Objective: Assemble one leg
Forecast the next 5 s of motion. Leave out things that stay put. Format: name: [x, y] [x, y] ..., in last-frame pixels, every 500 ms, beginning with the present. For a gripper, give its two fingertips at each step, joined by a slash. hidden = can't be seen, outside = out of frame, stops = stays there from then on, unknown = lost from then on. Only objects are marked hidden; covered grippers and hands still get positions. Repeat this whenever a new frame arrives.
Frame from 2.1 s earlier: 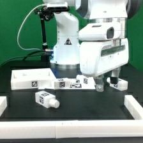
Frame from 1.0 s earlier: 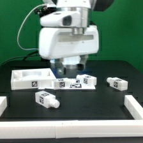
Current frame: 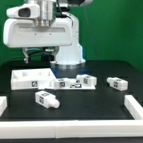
white square tabletop: [33, 79] [33, 79] [33, 79] [33, 79] [33, 79] [33, 79] [35, 79] [37, 72] [39, 62] [62, 70] [76, 81]
white table leg with tags: [63, 83] [63, 83] [63, 83] [63, 83] [63, 83] [63, 83] [63, 83] [64, 84] [65, 86] [65, 86] hidden
gripper: [30, 62]/[50, 61] [28, 65]/[47, 63] [11, 67]/[30, 65] [6, 70]/[25, 69] [1, 75]/[19, 74] [4, 81]/[22, 79] [8, 81]/[19, 80] [13, 81]/[14, 81] [15, 66]/[16, 66] [37, 69]/[39, 69] [52, 81]/[54, 81]

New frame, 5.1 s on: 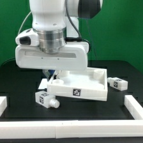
white square tabletop: [78, 84] [88, 92] [97, 100] [100, 103] [103, 107] [105, 109] stops
gripper: [52, 81]/[54, 81] [56, 87]/[58, 87] [67, 100]/[69, 100] [69, 104]/[72, 104] [71, 114]/[74, 114] [69, 114]/[75, 114] [57, 83]/[81, 84] [52, 77]/[75, 79] [45, 68]/[64, 72] [51, 76]/[68, 80] [55, 78]/[70, 83]

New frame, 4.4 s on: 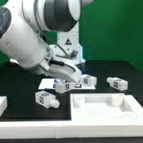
white table leg with tags: [65, 86] [65, 86] [65, 86] [66, 83] [76, 73] [88, 68] [98, 67] [108, 69] [118, 79] [125, 87] [129, 94]
gripper: [49, 74]/[66, 78] [55, 78]/[71, 83] [52, 81]/[66, 87] [55, 83]/[62, 85] [76, 65]/[83, 68] [78, 68]/[86, 71] [94, 55]/[105, 56] [104, 62]/[116, 62] [117, 69]/[130, 69] [116, 73]/[129, 73] [123, 84]/[136, 84]

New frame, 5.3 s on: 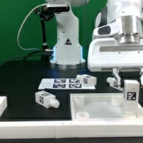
white table leg with tags: [131, 97] [130, 98] [128, 98] [127, 99] [127, 99] [127, 99] [127, 99] [130, 99] stops
gripper: [125, 87]/[137, 87] [125, 88]/[137, 88] [117, 89]/outside [111, 81]/[140, 81] [115, 76]/outside [115, 76]/outside [113, 87]/[142, 88] [121, 93]/outside [127, 93]/[139, 95] [130, 93]/[138, 97] [134, 93]/[138, 98]

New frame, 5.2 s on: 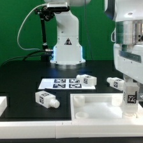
white table leg with tags: [131, 99] [131, 99] [130, 99] [129, 99] [128, 100] [128, 100] [128, 100] [128, 100] [129, 100] [130, 100] [130, 100]
gripper: [130, 93]/[140, 99] [118, 92]/outside [122, 95]/outside [128, 95]/[140, 98] [130, 96]/[136, 99] [127, 95]/[141, 101] [115, 94]/[142, 98] [112, 89]/[142, 90] [119, 90]/[138, 92] [122, 90]/[134, 92] [125, 90]/[128, 94]

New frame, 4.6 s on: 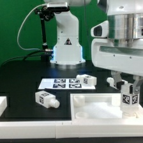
gripper: [122, 90]/[133, 93] [126, 90]/[128, 94] [124, 90]/[140, 97] [124, 91]/outside [122, 94]/[141, 95] [126, 94]/[137, 96] [130, 94]/[135, 98] [121, 92]/outside [115, 95]/outside [122, 96]/[140, 98] [126, 96]/[136, 99]

